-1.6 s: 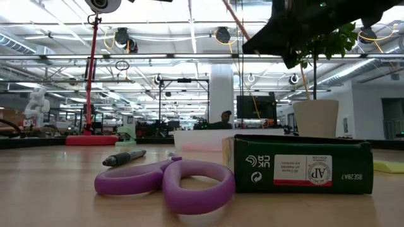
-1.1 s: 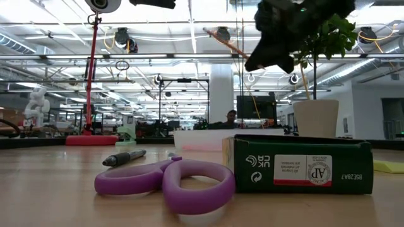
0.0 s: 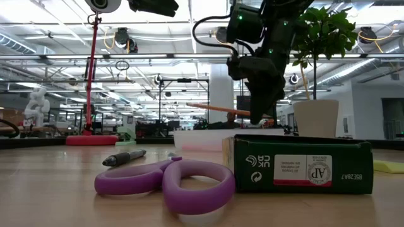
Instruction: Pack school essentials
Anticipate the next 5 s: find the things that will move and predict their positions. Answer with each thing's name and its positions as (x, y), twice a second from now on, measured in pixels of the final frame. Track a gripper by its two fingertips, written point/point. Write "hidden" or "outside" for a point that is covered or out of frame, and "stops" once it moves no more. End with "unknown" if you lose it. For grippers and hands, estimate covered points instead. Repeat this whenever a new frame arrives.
robot's left gripper: (176, 15)/(180, 9) (177, 15)/(180, 9) (177, 15)/(180, 9) (176, 16)/(179, 9) (180, 23)/(179, 13) (163, 16)/outside (131, 64)/(80, 50) (133, 97)/(140, 91) (124, 137)/(144, 131) (121, 152)/(143, 149) (113, 165)/(137, 164)
robot's right gripper: (258, 120)/(258, 120) (260, 123)/(261, 123) (258, 124)/(259, 125) (258, 85)/(259, 88) (270, 59)/(268, 61) (268, 68)/(265, 70) (277, 59)/(273, 62) (278, 52)/(273, 56) (279, 53)/(274, 57) stops

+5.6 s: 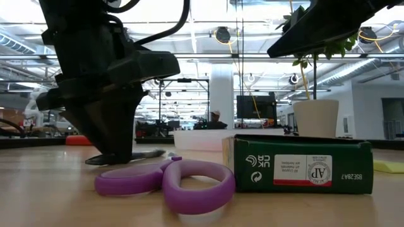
robot's left gripper: (119, 165)/(127, 165) (117, 162)/(121, 162) (145, 91)/(148, 90) (155, 22)/(156, 19) outside outside outside outside outside outside outside
robot's right gripper: (281, 53)/(276, 56) (284, 51)/(278, 55) (284, 51)/(279, 55) (283, 48)/(277, 52) outside outside outside outside outside outside outside

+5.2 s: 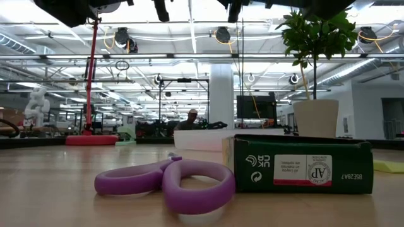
black pen: hidden hidden hidden (214, 11) (200, 53) (215, 107) (218, 115) hidden hidden hidden hidden
robot's left gripper: outside outside outside (177, 4)/outside (167, 17)/(167, 3) stops
robot's right gripper: outside outside outside (230, 29)/(230, 32) (212, 74)/(213, 75) (238, 117)/(238, 117) (242, 124)/(243, 124) (247, 129)/(248, 129) (244, 128)/(247, 128) (241, 121)/(244, 122) (250, 77)/(251, 82)

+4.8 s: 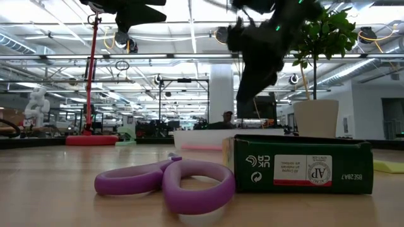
purple-handled scissors: (168, 179) (168, 179) (168, 179) (168, 179) (168, 179) (168, 179) (168, 179) (167, 177) (187, 167) (182, 170) (179, 171)
green and yellow crayon box: (298, 164) (298, 164) (298, 164) (298, 164) (298, 164) (298, 164) (298, 164) (298, 164) (309, 163) stops
robot's left gripper: (167, 17)/(167, 2) (168, 17)/(167, 1) (160, 6)/outside (178, 26)/(166, 17) (185, 102)/(151, 110) (192, 144)/(153, 159) (195, 156)/(156, 167) (176, 163)/(155, 168) (155, 160)/(141, 163) (136, 157)/(122, 160) (157, 159)/(125, 170)
robot's right gripper: (243, 98)/(245, 101) (271, 64)/(268, 70) (301, 68)/(292, 73) (315, 99)/(303, 101) (321, 93)/(308, 96) (343, 48)/(325, 56) (344, 44)/(326, 53) (344, 44)/(326, 53) (344, 44)/(326, 53) (347, 59)/(330, 66) (344, 64)/(328, 70)

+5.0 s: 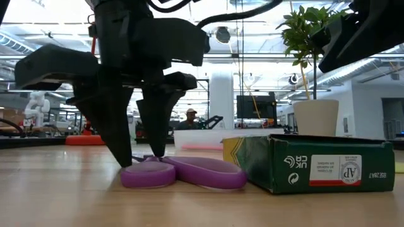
purple-handled scissors: (179, 171) (181, 171) (181, 166) (183, 159) (187, 148) (192, 136) (200, 122) (215, 104) (229, 85) (244, 72) (256, 67)
green and yellow crayon box: (309, 163) (309, 163) (321, 163) (331, 162) (333, 162) (335, 162) stops
robot's left gripper: (157, 159)/(125, 170) (145, 165)/(129, 170) (143, 167)/(133, 170) (142, 166)/(134, 169) (138, 160)/(130, 163) (131, 155)/(123, 157) (160, 121)/(153, 123) (201, 87)/(197, 89) (220, 84)/(219, 85) (229, 81)/(230, 82) (244, 74)/(246, 74)
robot's right gripper: (344, 64)/(328, 70) (343, 61)/(327, 68) (343, 59)/(327, 66) (343, 59)/(327, 66) (343, 59)/(327, 66) (343, 59)/(327, 66) (344, 59)/(327, 66) (368, 19)/(347, 31) (385, 10)/(363, 22) (391, 8)/(368, 20) (390, 15)/(368, 26)

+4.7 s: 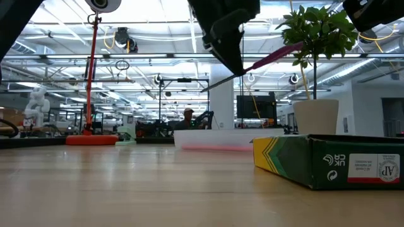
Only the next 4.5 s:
purple-handled scissors: (253, 67) (258, 67) (245, 98) (240, 116) hidden hidden hidden hidden hidden hidden
robot's left gripper: (239, 76)/(241, 77) (244, 77)/(245, 78) (226, 114)/(227, 115) (223, 127)/(223, 128) (221, 127)/(223, 129) (222, 116)/(224, 117) (245, 77)/(249, 77) (264, 40)/(274, 33) (219, 28)/(224, 8) outside
robot's right gripper: (390, 8)/(367, 20) (391, 26)/(370, 36) (391, 24)/(369, 35) (391, 24)/(369, 35) (391, 24)/(369, 35) (391, 24)/(369, 35) (366, 18)/(349, 31) (328, 31)/(319, 45) outside/(398, 13) outside

